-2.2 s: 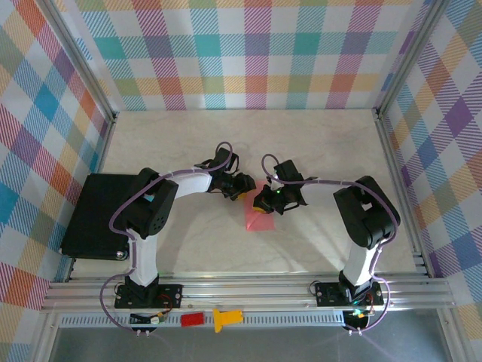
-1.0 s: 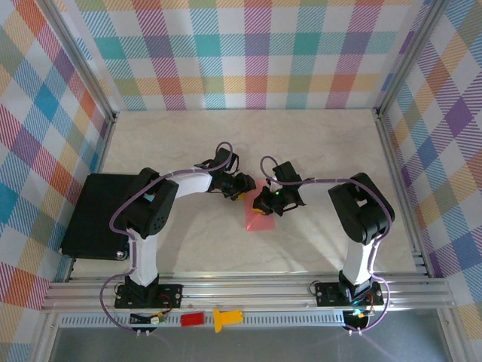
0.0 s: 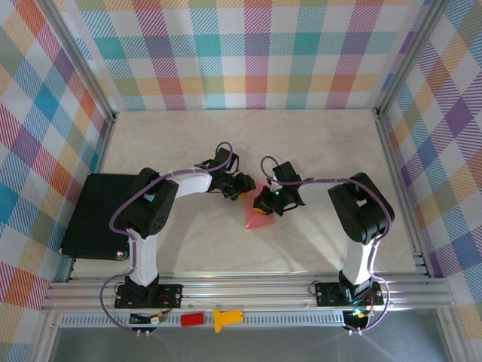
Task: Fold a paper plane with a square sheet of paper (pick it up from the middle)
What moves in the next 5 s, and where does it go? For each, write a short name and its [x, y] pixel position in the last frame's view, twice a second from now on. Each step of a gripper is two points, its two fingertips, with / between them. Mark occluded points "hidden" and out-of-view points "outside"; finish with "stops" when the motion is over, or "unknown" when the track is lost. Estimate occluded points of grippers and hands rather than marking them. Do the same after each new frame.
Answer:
robot's left gripper: [246, 194]/[254, 190] [246, 194]/[254, 190] [246, 194]/[254, 190] [246, 194]/[254, 190] [244, 193]/[252, 189] [233, 201]/[239, 196] [242, 206]/[244, 204] [250, 213]/[250, 213] [252, 220]/[252, 220] [255, 221]/[255, 221] [247, 224]/[248, 223]

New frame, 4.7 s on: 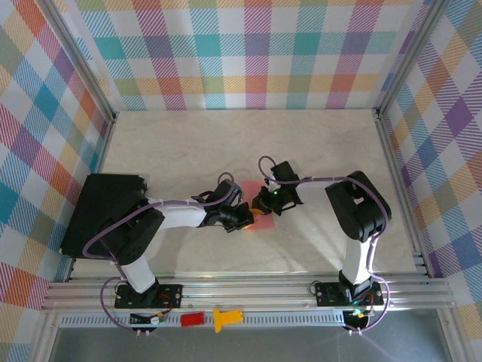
robot's left gripper: [253, 223]/[253, 223] [244, 220]/[247, 219] [243, 225]/[248, 224] stops

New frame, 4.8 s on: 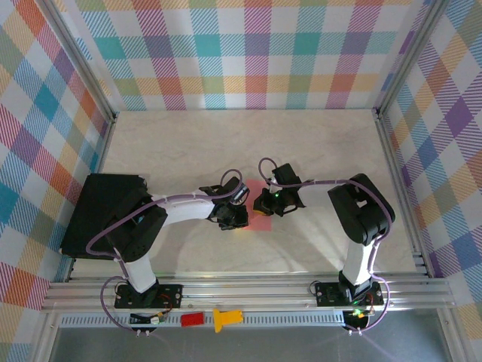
robot's left gripper: [242, 226]/[244, 225] [239, 216]/[244, 216] [250, 219]/[250, 219] [248, 221]/[248, 221] [248, 218]/[248, 218] [246, 221]/[246, 221] stops
robot's right gripper: [253, 210]/[254, 210] [254, 210]/[254, 210] [253, 210]/[253, 210] [253, 210]/[253, 210] [253, 210]/[253, 210] [253, 209]/[253, 209] [251, 205]/[251, 205] [250, 214]/[250, 214] [252, 215]/[252, 215] [269, 200]/[269, 200] [262, 200]/[262, 200]

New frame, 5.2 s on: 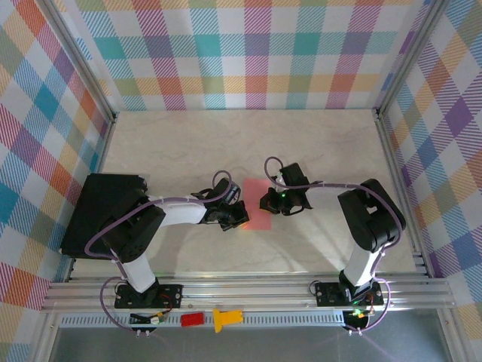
robot's left gripper: [246, 221]/[246, 221] [245, 221]/[245, 221] [251, 214]/[251, 214] [254, 215]/[254, 215] [252, 216]/[252, 216] [239, 226]/[239, 226] [233, 207]/[237, 204] [245, 205]/[250, 202] [245, 206]/[250, 202] [244, 206]/[250, 202] [236, 205]/[241, 200]
robot's right gripper: [260, 207]/[260, 207] [259, 210]/[259, 210] [258, 209]/[258, 209] [257, 209]/[257, 209] [257, 209]/[257, 209] [256, 210]/[256, 210] [255, 198]/[259, 201] [260, 202]/[266, 207] [257, 205]/[263, 211] stops

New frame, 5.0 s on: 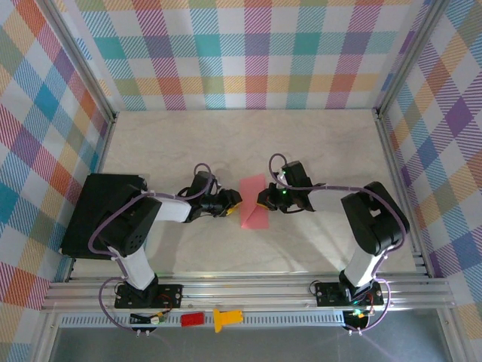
pink folded paper: [254, 201] [246, 179] [242, 178] [242, 175] [242, 172] [235, 169] [224, 167] [222, 178] [237, 195] [237, 195] [240, 198]
robot's left gripper: [236, 205]/[241, 200] [230, 187]/[238, 176] [227, 188]/[236, 176] [235, 179]/[238, 171] [235, 175]/[236, 172] [234, 177]/[234, 176] [221, 169]/[222, 169] [219, 181]/[221, 181] [240, 196]/[250, 199] [212, 188]/[231, 183] [194, 197]/[216, 188]
robot's right gripper: [256, 202]/[256, 202] [250, 182]/[250, 182] [247, 177]/[247, 177] [245, 171]/[245, 171] [247, 171]/[247, 171] [253, 173]/[257, 177] [268, 173]/[283, 182] [284, 177]/[303, 187] [295, 183]/[315, 196] [264, 189]/[275, 194] [234, 197]/[242, 200]

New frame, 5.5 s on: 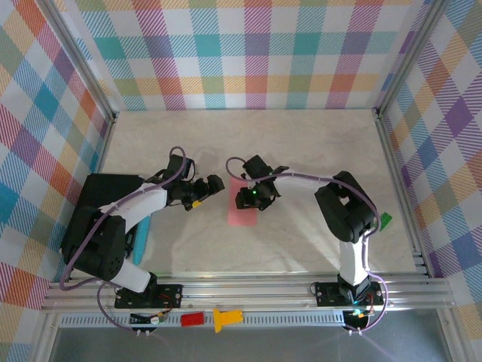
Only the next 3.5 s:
robot's left gripper: [201, 200]/[221, 189] [216, 210]/[234, 198] [228, 218]/[239, 210] [228, 220]/[238, 213] [229, 223]/[238, 217] [232, 222]/[239, 217] [235, 214]/[240, 210] [232, 209]/[235, 207]

